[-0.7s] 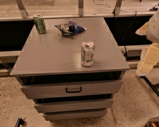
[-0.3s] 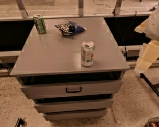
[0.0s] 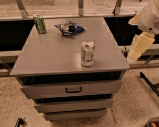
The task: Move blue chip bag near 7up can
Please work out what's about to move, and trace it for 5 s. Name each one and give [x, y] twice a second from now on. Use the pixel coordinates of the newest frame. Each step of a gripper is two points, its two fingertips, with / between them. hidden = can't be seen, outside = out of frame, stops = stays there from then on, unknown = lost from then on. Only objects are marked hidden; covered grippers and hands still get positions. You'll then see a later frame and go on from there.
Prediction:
blue chip bag: [71, 29] [71, 29] [71, 29] [71, 29] [71, 29] [71, 29] [71, 29] [70, 29] [71, 28] [72, 28] [75, 29]
robot gripper with yellow fingers: [130, 61]/[129, 23] [110, 46]/[111, 11] [103, 41]/[105, 6] [102, 38]/[106, 4] [96, 30]/[105, 2] [88, 29]/[97, 3] [79, 31]/[88, 8] [72, 34]/[80, 14] [69, 34]/[75, 19] [70, 32]/[73, 23] [75, 30]/[76, 25]

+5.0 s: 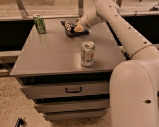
blue chip bag: [75, 29] [80, 30] [86, 30] [93, 32] [98, 35] [99, 38] [97, 40] [95, 42] [96, 45] [97, 46] [97, 46]
robot gripper with yellow fingers: [75, 30]/[76, 25] [81, 30]/[81, 25] [87, 30]/[87, 25] [93, 31]/[93, 26] [99, 35]/[99, 29] [102, 38]/[101, 32] [100, 39]/[99, 33] [99, 43]/[97, 32] [102, 49]/[95, 26] [105, 52]/[96, 20] [107, 49]/[98, 16]

